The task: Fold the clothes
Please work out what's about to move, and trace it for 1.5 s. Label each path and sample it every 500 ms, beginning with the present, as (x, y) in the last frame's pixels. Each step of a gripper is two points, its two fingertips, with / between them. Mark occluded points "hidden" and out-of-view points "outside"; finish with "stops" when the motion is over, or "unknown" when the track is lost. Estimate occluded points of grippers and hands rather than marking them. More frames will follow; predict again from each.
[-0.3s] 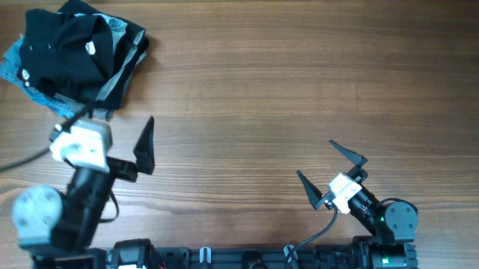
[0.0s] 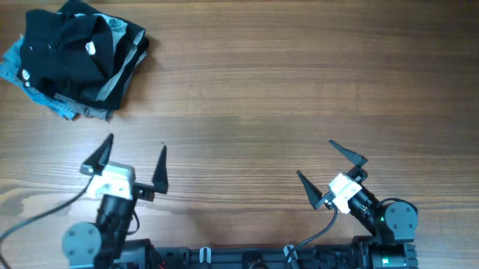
robot's left gripper: (114, 133)/(162, 145) (134, 139)/(174, 148) stops

